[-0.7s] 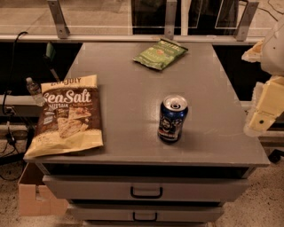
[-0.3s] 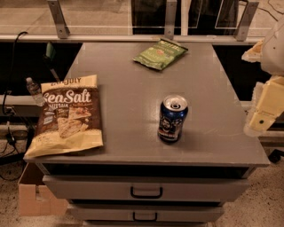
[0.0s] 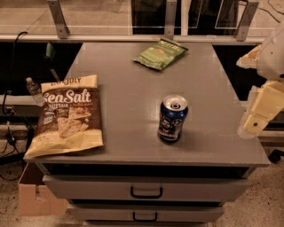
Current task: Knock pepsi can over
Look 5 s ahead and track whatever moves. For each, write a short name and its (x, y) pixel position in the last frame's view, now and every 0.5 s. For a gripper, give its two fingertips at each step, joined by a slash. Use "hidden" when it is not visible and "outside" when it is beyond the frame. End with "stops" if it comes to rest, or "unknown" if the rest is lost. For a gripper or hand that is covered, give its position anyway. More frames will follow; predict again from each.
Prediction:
blue Pepsi can: (172, 119) (172, 119) (172, 119) (172, 119) (172, 119) (167, 119) (164, 116) (166, 108) (174, 93) (181, 82) (185, 80)
robot gripper: (238, 63)/(243, 135) (221, 80)/(225, 144) (209, 91)/(212, 150) (197, 96)/(200, 152) (178, 94)/(180, 148) (160, 99)/(158, 138) (153, 100)/(150, 127) (155, 93)/(152, 114) (162, 82)/(160, 100) (169, 74)/(167, 90) (172, 73)/(171, 90)

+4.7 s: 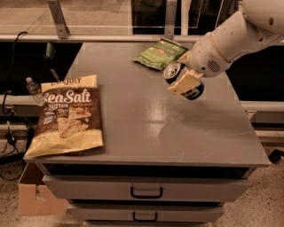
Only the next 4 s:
blue Pepsi can: (184, 81) (186, 80) (188, 80) (186, 82) (176, 89) (166, 96) (162, 99) stops
robot gripper: (170, 73)/(169, 90) (172, 73)/(172, 90) (174, 73)/(174, 91) (174, 72)/(175, 94) (170, 69)/(172, 103) (167, 66)/(170, 112) (181, 61)/(185, 110) (204, 55)/(209, 103) (227, 49)/(233, 95)

